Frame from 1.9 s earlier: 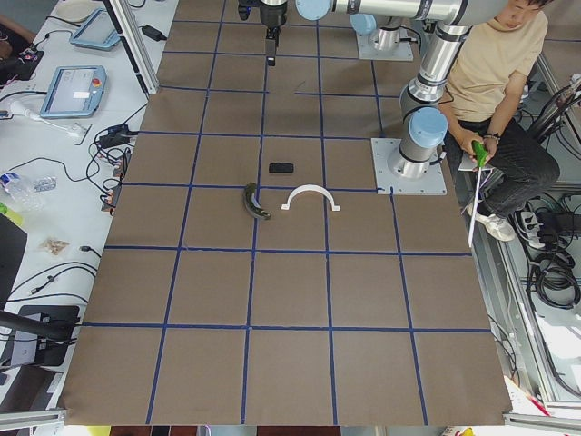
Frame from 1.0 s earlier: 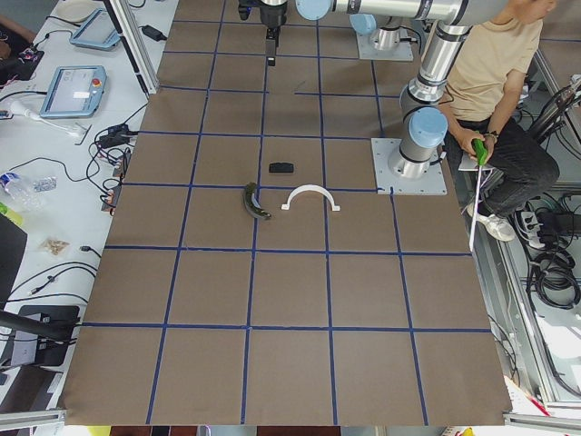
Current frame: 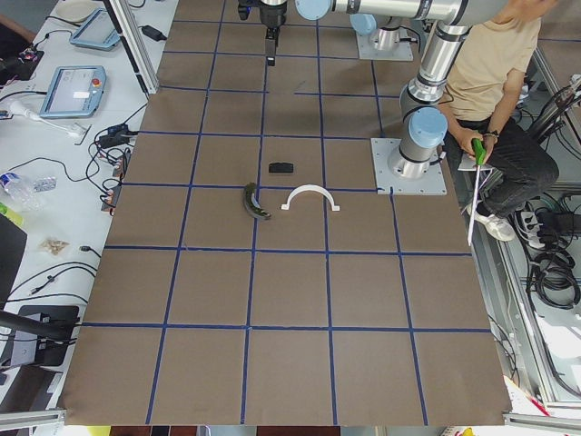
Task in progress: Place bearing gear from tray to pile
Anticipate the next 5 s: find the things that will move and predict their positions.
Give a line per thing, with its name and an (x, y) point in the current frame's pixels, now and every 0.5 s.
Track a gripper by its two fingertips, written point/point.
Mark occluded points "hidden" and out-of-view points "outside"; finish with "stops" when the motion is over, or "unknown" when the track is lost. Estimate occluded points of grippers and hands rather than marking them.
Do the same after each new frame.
small black bearing gear: hidden hidden hidden hidden (283, 79) (282, 82) (281, 87) (279, 93) stops
robot's left gripper: (272, 66)/(275, 48) (272, 66)/(275, 48) (272, 66)/(275, 48) (271, 68)/(274, 50) (268, 68)/(272, 50) (267, 68)/(271, 50) (269, 69)/(272, 51) (282, 76)/(283, 59) (283, 79)/(288, 62) (272, 92)/(281, 77) (270, 96)/(279, 81)
robot's right gripper: outside outside outside (280, 35)/(280, 31) (283, 69)/(284, 65) (285, 87)/(286, 83) (279, 84)/(282, 72) (272, 49)/(272, 35) (276, 13)/(274, 0) outside outside

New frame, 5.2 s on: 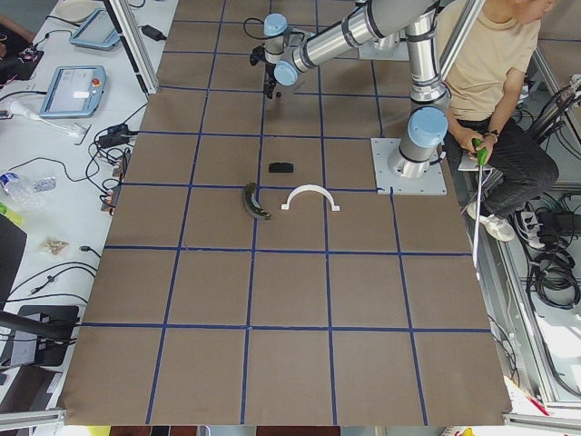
small black bearing gear: (279, 94) (279, 94) (279, 94) (279, 94) (278, 97) (277, 103) (275, 108) (277, 127) (281, 150) (284, 174) (285, 177)
robot's left gripper: (271, 97)/(280, 82) (273, 99)/(282, 85) (275, 100)/(283, 89) (277, 100)/(283, 90) (278, 96)/(281, 93) (277, 95)/(279, 91) (276, 106)/(277, 102) (276, 124)/(276, 120) (279, 162)/(280, 157) (286, 176)/(287, 171) (288, 179)/(289, 174)
robot's right gripper: outside outside outside outside outside outside outside outside outside outside (277, 1)/outside

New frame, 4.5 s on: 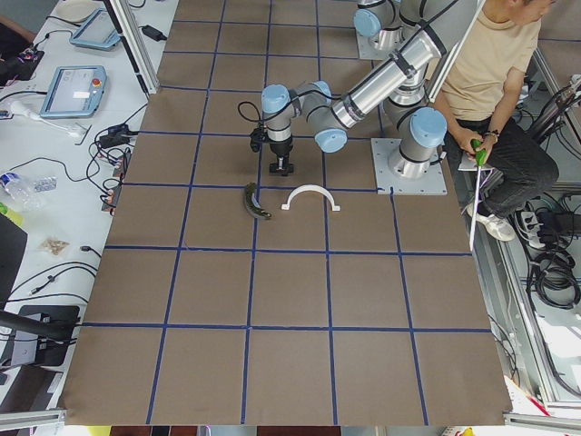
small black bearing gear: hidden hidden (281, 45) (283, 71) hidden hidden hidden (283, 97) stops
robot's left gripper: (286, 176)/(287, 171) (288, 179)/(289, 174) (287, 181)/(289, 171) (279, 180)/(284, 161) (271, 168)/(276, 148) (269, 135)/(271, 118) (271, 114)/(271, 97) (276, 100)/(275, 84) (282, 101)/(281, 87) (282, 102)/(282, 89) (283, 100)/(283, 94)
robot's right gripper: outside (277, 2)/outside (281, 38)/(282, 34) (285, 77)/(286, 73) (287, 91)/(288, 88) (278, 78)/(281, 67) (270, 29)/(271, 17) outside outside outside outside

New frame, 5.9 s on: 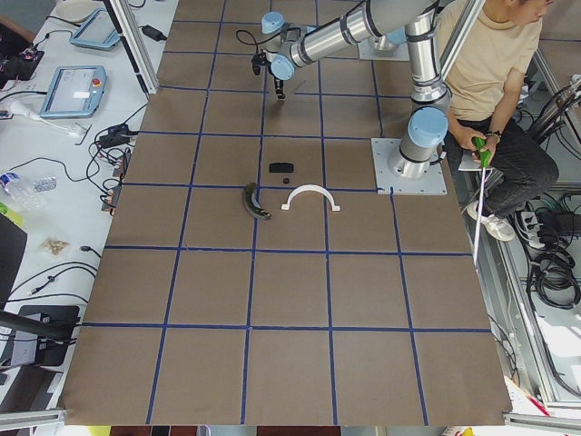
small black bearing gear: (282, 96) (274, 101) (267, 108) (270, 131) (279, 151) (292, 171) (296, 177) stops
robot's left gripper: (282, 97)/(282, 94) (270, 95)/(270, 91) (266, 108)/(267, 104) (269, 130)/(270, 126) (275, 154)/(276, 150) (291, 176)/(292, 171) (300, 176)/(301, 172) (298, 180)/(300, 169) (292, 177)/(295, 159) (275, 142)/(276, 124) (267, 96)/(270, 79)

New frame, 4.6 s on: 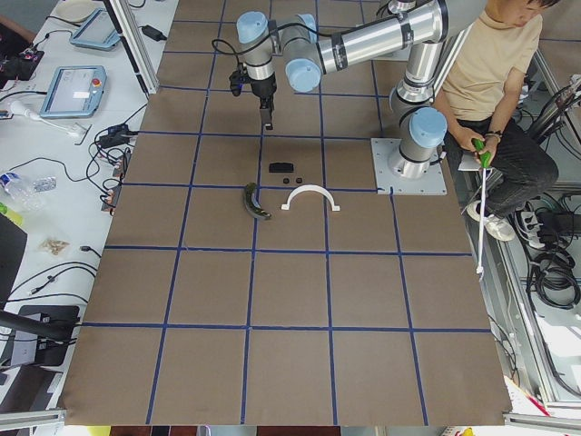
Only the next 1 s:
robot's left gripper: (271, 129)/(272, 111) (268, 86)/(271, 68) (267, 72)/(270, 54)

